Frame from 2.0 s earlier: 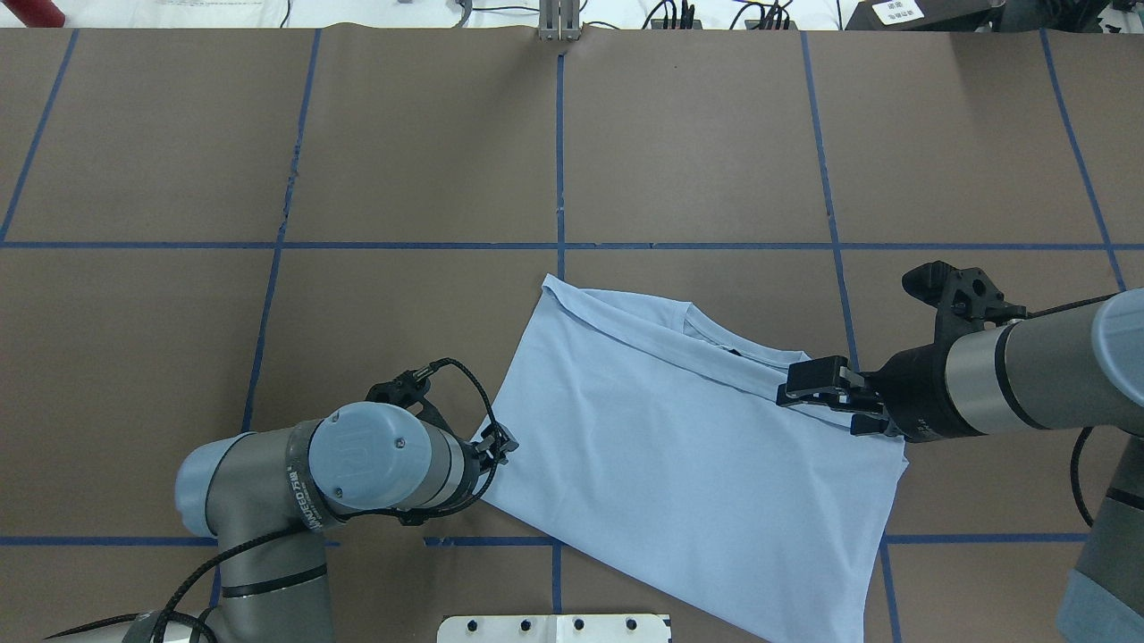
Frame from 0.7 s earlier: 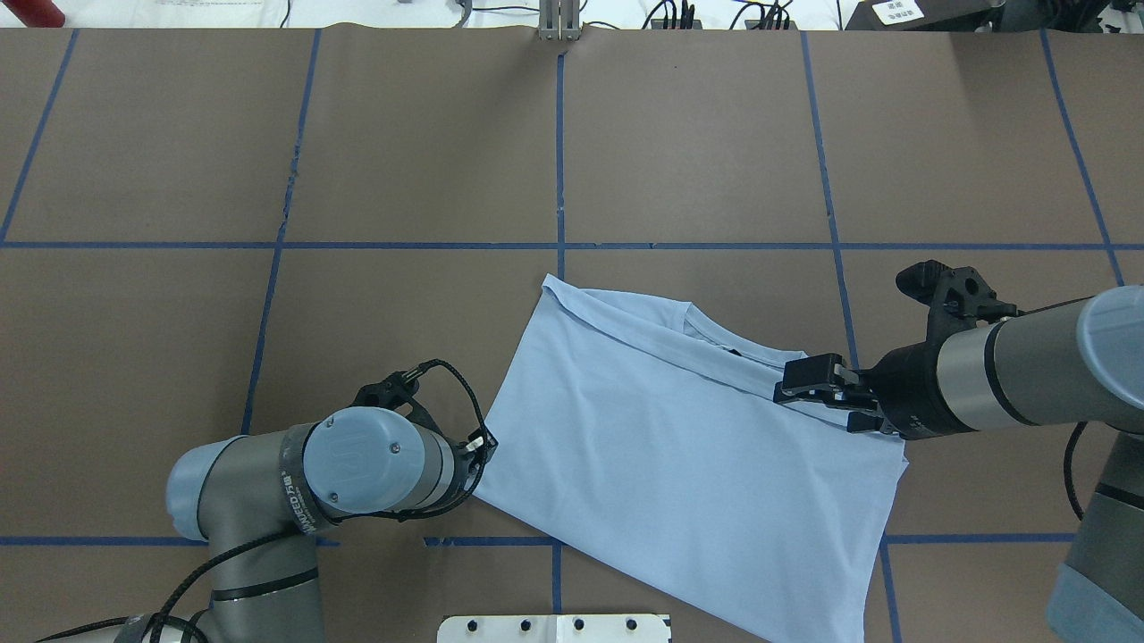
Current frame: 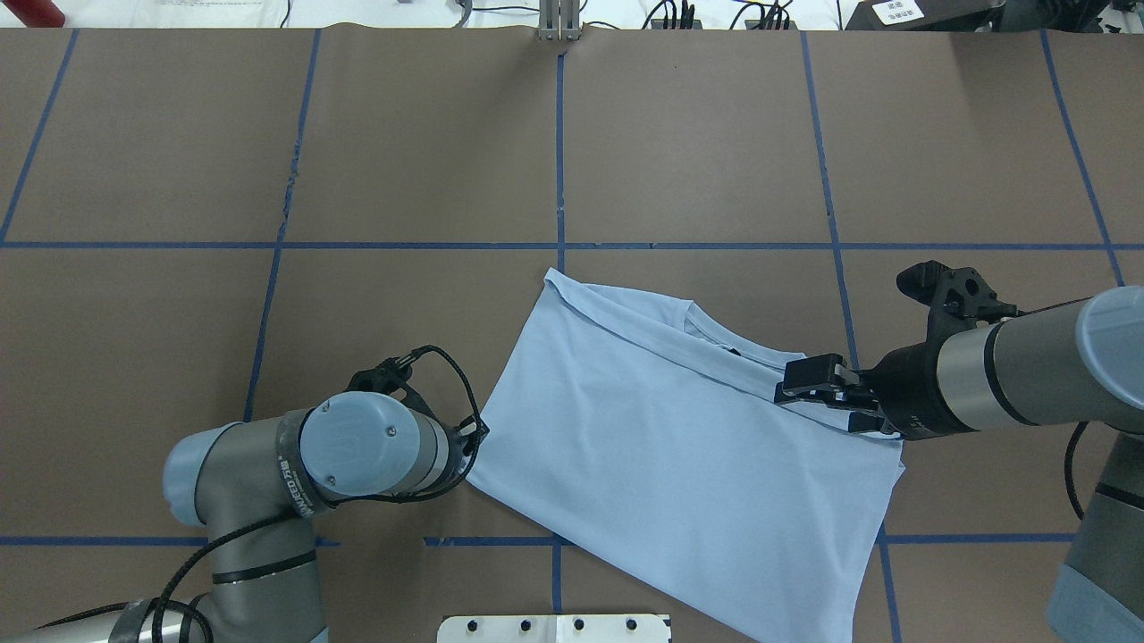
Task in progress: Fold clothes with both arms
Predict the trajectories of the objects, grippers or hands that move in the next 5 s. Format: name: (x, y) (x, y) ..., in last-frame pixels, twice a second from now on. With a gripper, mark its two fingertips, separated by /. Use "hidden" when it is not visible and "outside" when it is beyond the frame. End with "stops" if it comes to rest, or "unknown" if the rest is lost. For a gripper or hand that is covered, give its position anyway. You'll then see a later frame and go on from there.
light blue shirt: (693, 454) (665, 432) (611, 386) (588, 351) (569, 324) (552, 298) (545, 288) stops
robot's left gripper: (458, 459)/(459, 458) (440, 374)/(441, 373) (431, 259)/(432, 258) (452, 183)/(453, 182) (443, 127)/(444, 126) (454, 105)/(465, 101) (417, 95)/(467, 78) (381, 129)/(439, 113) (341, 149)/(404, 136) (331, 162)/(395, 149) (341, 174)/(405, 162)
robot's right gripper: (778, 395)/(845, 421) (778, 394)/(846, 420) (777, 393)/(845, 420) (778, 390)/(845, 417) (769, 385)/(835, 412) (765, 382)/(831, 409) (755, 376)/(821, 402) (697, 351)/(763, 367) (637, 365)/(706, 360) (620, 400)/(686, 377) (630, 417)/(693, 392)

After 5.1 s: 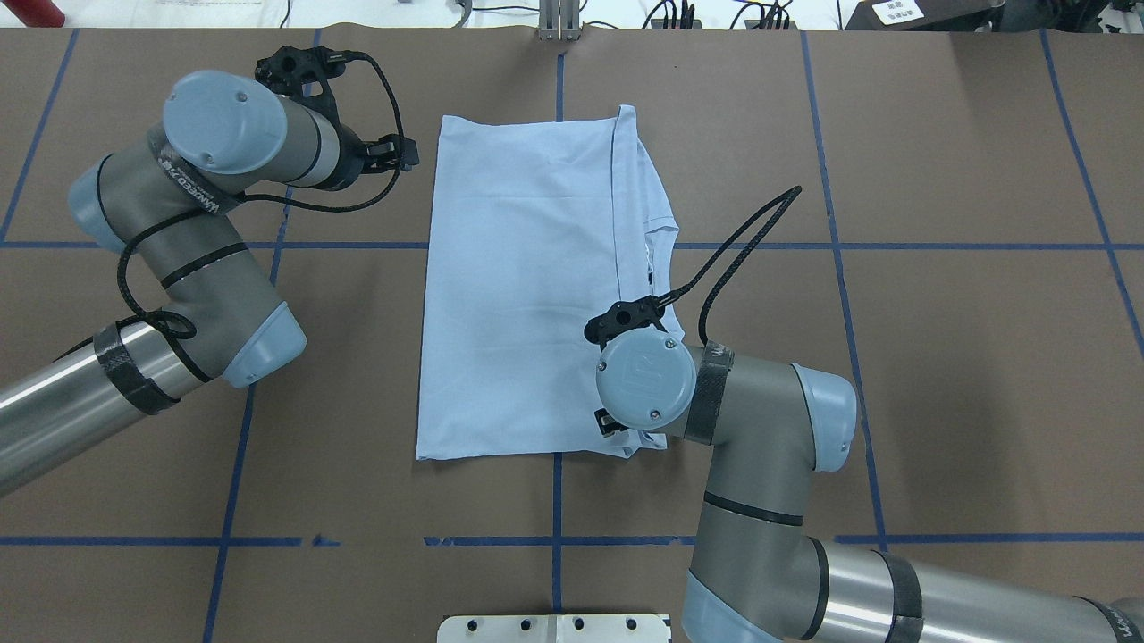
robot's left gripper: (342, 176)/(406, 164) (343, 178)/(407, 166) (343, 178)/(407, 166) (346, 180)/(409, 168) (351, 182)/(414, 170) (356, 183)/(419, 171) (357, 183)/(421, 172) (380, 241)/(442, 224) (415, 350)/(474, 317) (406, 436)/(466, 397) (399, 459)/(458, 421)
robot's right gripper: (630, 419)/(693, 394) (629, 428)/(692, 402) (637, 431)/(698, 405) (650, 421)/(711, 395) (669, 407)/(729, 380) (696, 390)/(757, 363) (693, 353)/(757, 328) (668, 336)/(735, 311) (657, 359)/(731, 345) (659, 366)/(734, 359) (658, 365)/(734, 360)

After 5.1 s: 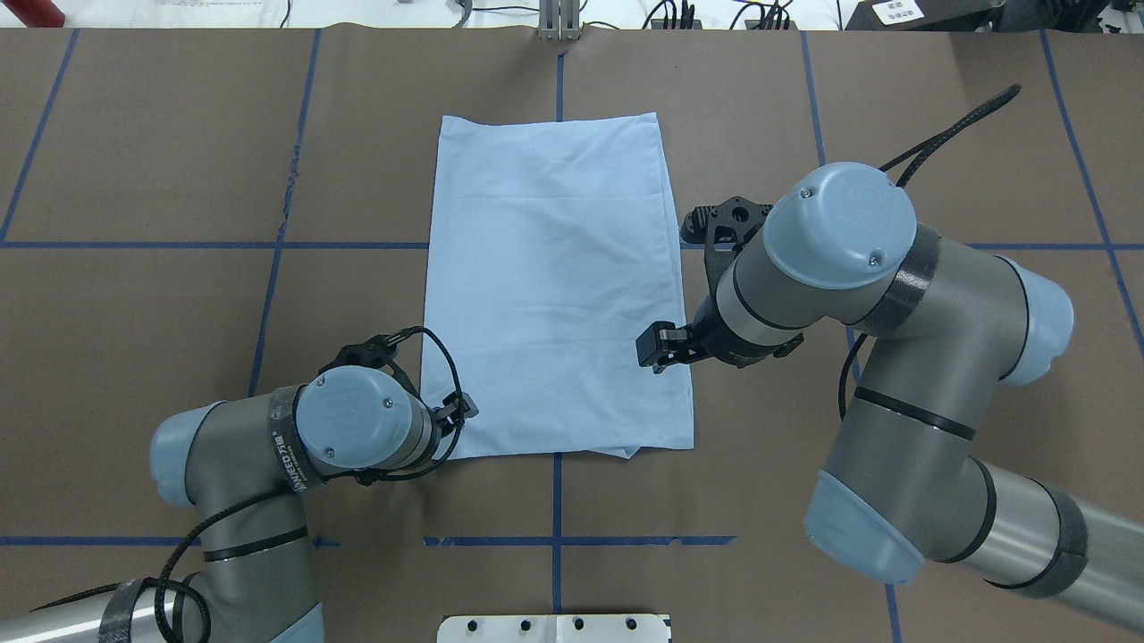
robot's left gripper: (399, 460)/(457, 422) (412, 454)/(451, 428) (414, 453)/(450, 429) (430, 444)/(439, 438) (438, 442)/(439, 441) (451, 445)/(452, 444) stops
robot's right gripper: (658, 365)/(733, 360) (658, 365)/(734, 359) (658, 363)/(734, 358) (658, 363)/(734, 358) (659, 364)/(735, 360) (644, 387)/(719, 408) (620, 425)/(683, 465) (614, 419)/(671, 460) stops

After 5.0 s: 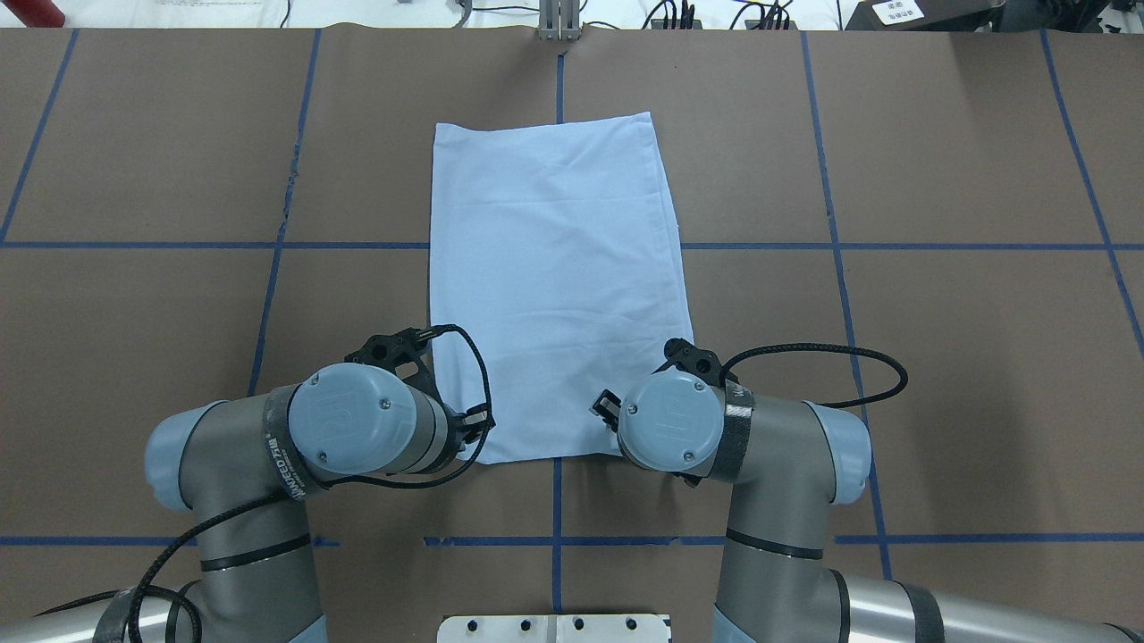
light blue shirt: (558, 293) (558, 293) (558, 293) (561, 296) (565, 301) (562, 334) (559, 368) (556, 402) (557, 383) (558, 357) (560, 331)
robot's left gripper: (458, 443)/(459, 442) (457, 443)/(459, 442) (458, 443)/(460, 442) (458, 443)/(460, 442) (459, 443)/(461, 442) (461, 443)/(463, 442) (461, 466)/(463, 465) (420, 542)/(423, 541) (455, 527)/(457, 526) (451, 389)/(453, 388) (460, 299)/(462, 299)
robot's right gripper: (616, 421)/(671, 462) (617, 425)/(672, 466) (622, 430)/(672, 467) (625, 434)/(664, 462) (637, 437)/(648, 446) (629, 435)/(632, 437) (625, 460)/(628, 462) (629, 545)/(633, 547) (634, 490)/(638, 493) (621, 373)/(624, 376) (611, 305)/(614, 307)

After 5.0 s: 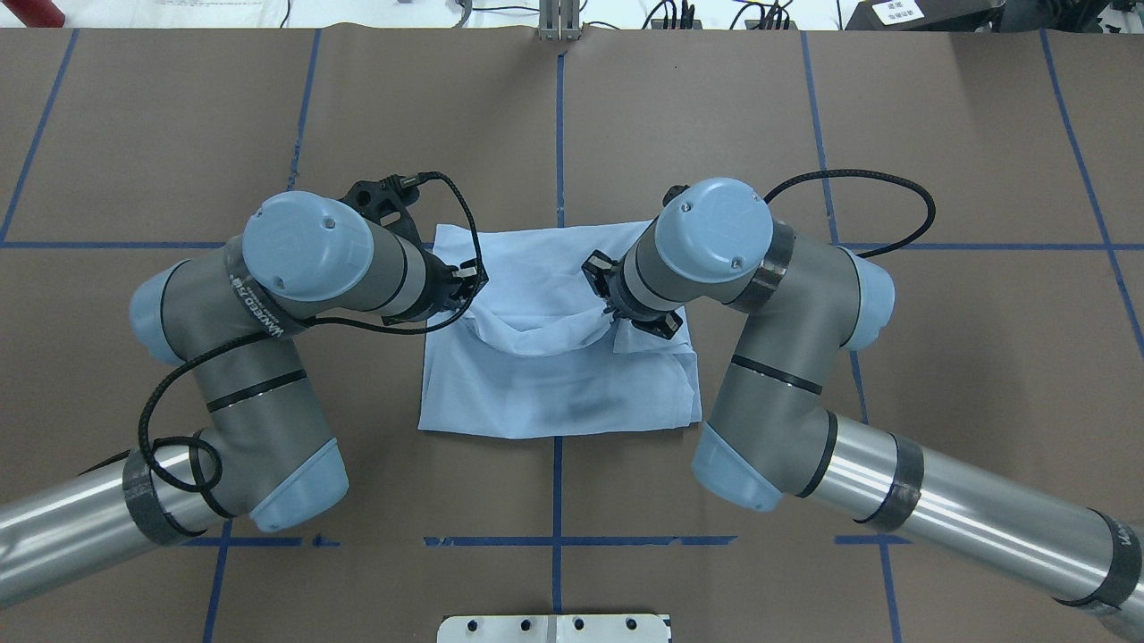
light blue shirt: (560, 332) (558, 316) (560, 296) (567, 277) stops
robot's left gripper: (460, 302)/(462, 301) (453, 260)/(455, 259) (444, 214)/(446, 213) (407, 202)/(456, 181) (395, 198)/(453, 175) (363, 191)/(423, 170) stops
robot's right gripper: (611, 307)/(614, 310) (609, 263)/(612, 265) (622, 225)/(625, 228) (631, 168)/(668, 196) (602, 171)/(655, 208) (581, 243)/(638, 271) (593, 265)/(654, 278) (620, 253)/(683, 255) (637, 239)/(699, 238) (641, 230)/(703, 227) (629, 222)/(690, 220)

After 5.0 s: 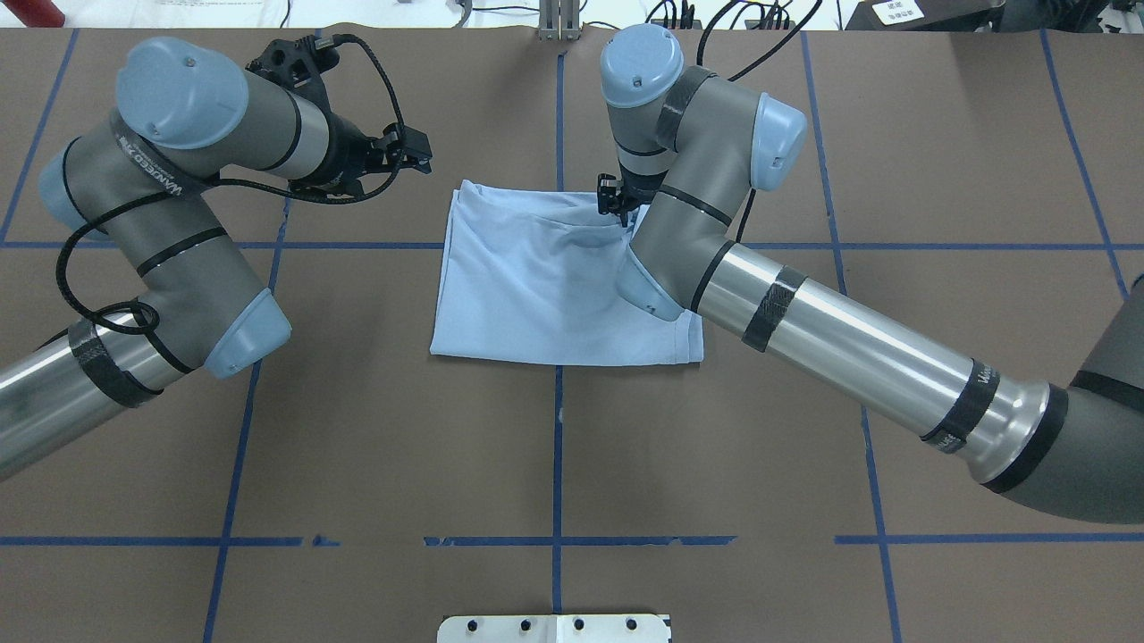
robot's left gripper: (365, 188)/(426, 166) (365, 188)/(426, 166) (367, 187)/(428, 165) (367, 188)/(428, 166) (322, 205)/(385, 188) (174, 167)/(247, 166) outside outside outside outside outside
robot's right gripper: (629, 222)/(691, 220) (636, 217)/(697, 214) (665, 198)/(726, 191) (675, 179)/(736, 172) (716, 140)/(783, 133) (895, 125)/(968, 113) (1120, 173)/outside outside outside outside outside

